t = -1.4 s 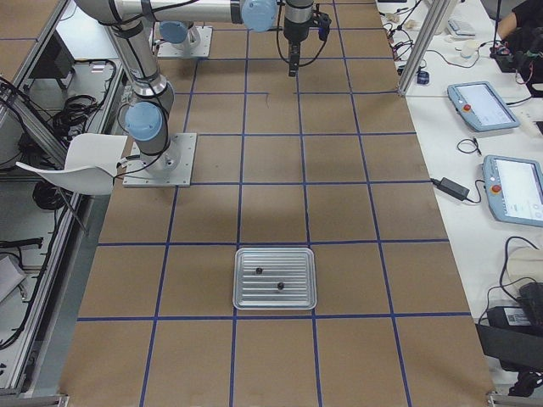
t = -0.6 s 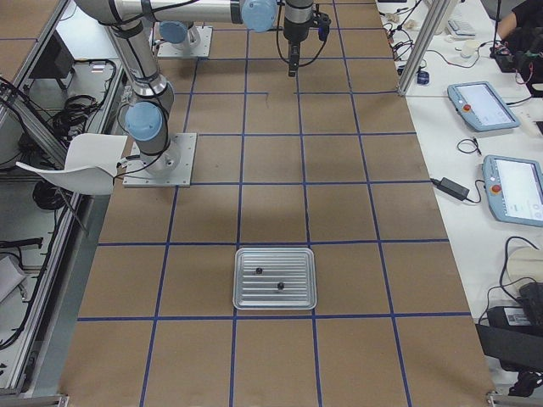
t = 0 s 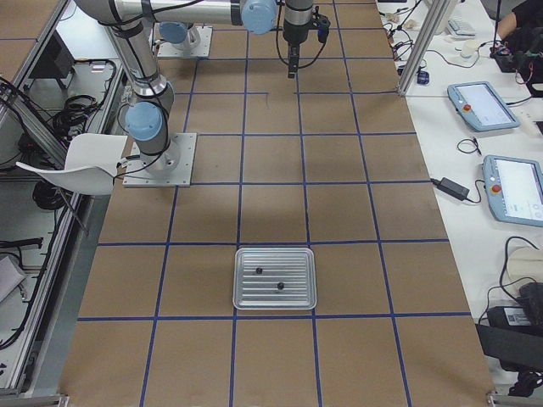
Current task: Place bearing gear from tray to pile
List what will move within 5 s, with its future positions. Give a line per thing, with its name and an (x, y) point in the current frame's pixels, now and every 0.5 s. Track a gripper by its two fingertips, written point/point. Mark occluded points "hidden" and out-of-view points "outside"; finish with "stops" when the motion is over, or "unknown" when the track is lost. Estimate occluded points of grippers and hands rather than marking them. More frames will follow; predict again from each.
robot's right gripper: (291, 59)/(291, 77) (291, 61)/(291, 79) (291, 58)/(291, 76) (292, 59)/(292, 77) (300, 83)/(297, 103) (299, 112)/(295, 132) (295, 163)/(293, 188) (286, 221)/(281, 248) (279, 246)/(274, 271) (273, 253)/(267, 278) (267, 254)/(262, 276)

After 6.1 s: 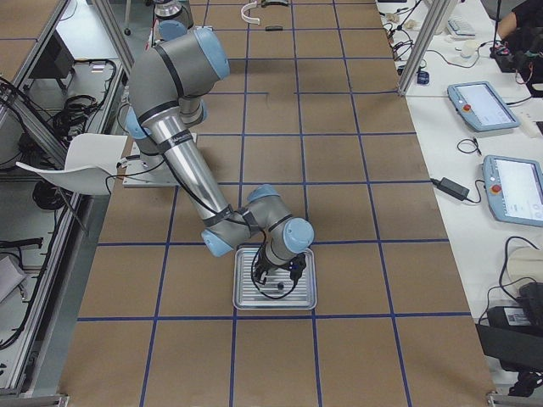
small black bearing gear: hidden hidden (264, 272) (278, 221) (297, 152) (301, 110) (290, 96) (286, 93) (283, 92) hidden hidden
robot's left gripper: outside outside outside outside outside outside outside outside outside outside/(297, 2) (303, 31)/(306, 40)
robot's right gripper: (258, 265)/(254, 279) (257, 269)/(255, 275) (275, 243)/(273, 250) (306, 190)/(306, 196) (312, 136)/(311, 141) (301, 103)/(300, 107) (289, 92)/(288, 96) (280, 88)/(280, 93) (283, 86)/(283, 96) (304, 104)/(303, 119) (310, 148)/(308, 167)

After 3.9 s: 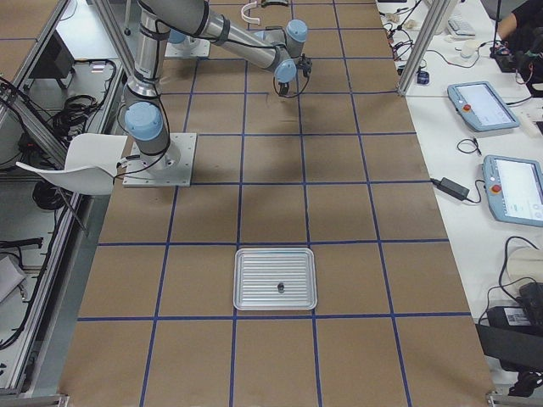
small black bearing gear: (283, 92) hidden hidden hidden (283, 92) (284, 93) (284, 93) (285, 91) (286, 88) (288, 84) (290, 61)
small black bearing gear: (281, 286) (281, 286) (281, 286) (281, 286) (281, 286) (282, 288) (282, 290) (285, 285) (290, 275) (295, 264) (312, 217)
robot's left gripper: outside outside (303, 27)/(306, 36) (296, 59)/(300, 71) (286, 80)/(289, 93) (280, 82)/(283, 95) (285, 82)/(288, 94) (283, 85)/(285, 95) (284, 89)/(285, 94) (286, 85)/(287, 89) (290, 59)/(290, 63)
robot's right gripper: (281, 86)/(281, 95) (302, 101)/(301, 116) (311, 143)/(309, 161) (300, 193)/(298, 215) (290, 248)/(286, 272) (289, 272)/(284, 296) (287, 273)/(282, 294) (284, 280)/(282, 287) (278, 280)/(276, 287) (287, 266)/(286, 272) (314, 216)/(313, 222)

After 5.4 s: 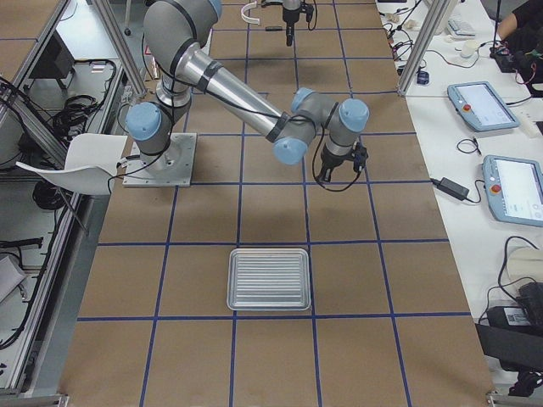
small black bearing gear: (289, 45) (284, 27) (279, 10) (279, 12) hidden hidden hidden hidden hidden hidden hidden
small black bearing gear: (323, 180) (313, 137) (303, 96) (289, 91) (281, 89) stops
robot's left gripper: (290, 41)/(290, 45) (286, 19)/(286, 22) (280, 9)/(280, 12) (279, 9)/(279, 14) (285, 4)/(285, 13) (289, 15)/(290, 25) (290, 33)/(294, 42) (288, 54)/(293, 64) (282, 73)/(288, 86) (277, 80)/(282, 95) (277, 79)/(281, 92)
robot's right gripper: (322, 173)/(321, 178) (317, 122)/(315, 126) (304, 92)/(302, 96) (291, 88)/(289, 92) (281, 86)/(280, 90) (290, 83)/(285, 93) (306, 96)/(300, 112) (297, 90)/(291, 108) (298, 67)/(293, 86) (292, 60)/(289, 77) (282, 64)/(280, 81)

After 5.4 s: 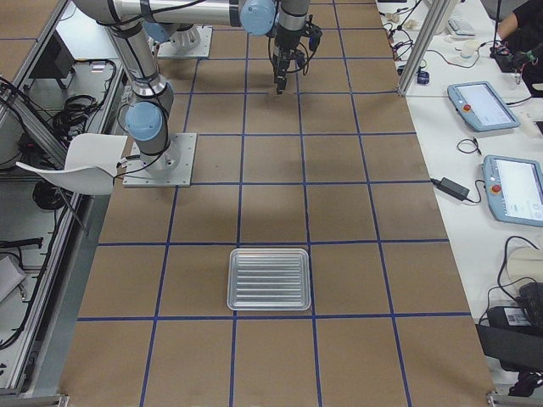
robot's left gripper: (277, 81)/(281, 92) (280, 86)/(281, 91) (283, 83)/(284, 87) (291, 55)/(292, 58) (291, 19)/(292, 22) (285, 7)/(285, 9) (281, 11)/(281, 13) (277, 12)/(276, 14) (274, 15)/(274, 17) (275, 13)/(274, 17) outside/(287, 8)

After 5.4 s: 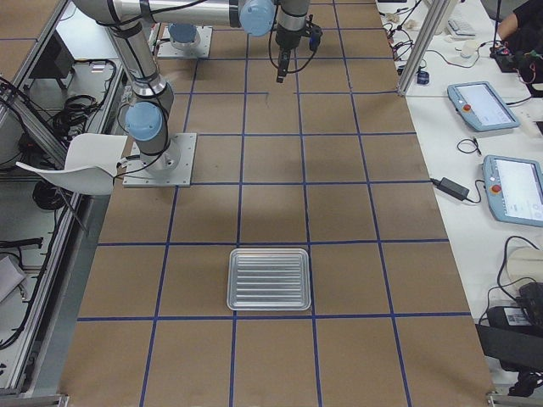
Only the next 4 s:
robot's left gripper: outside/(300, 5) outside outside stops

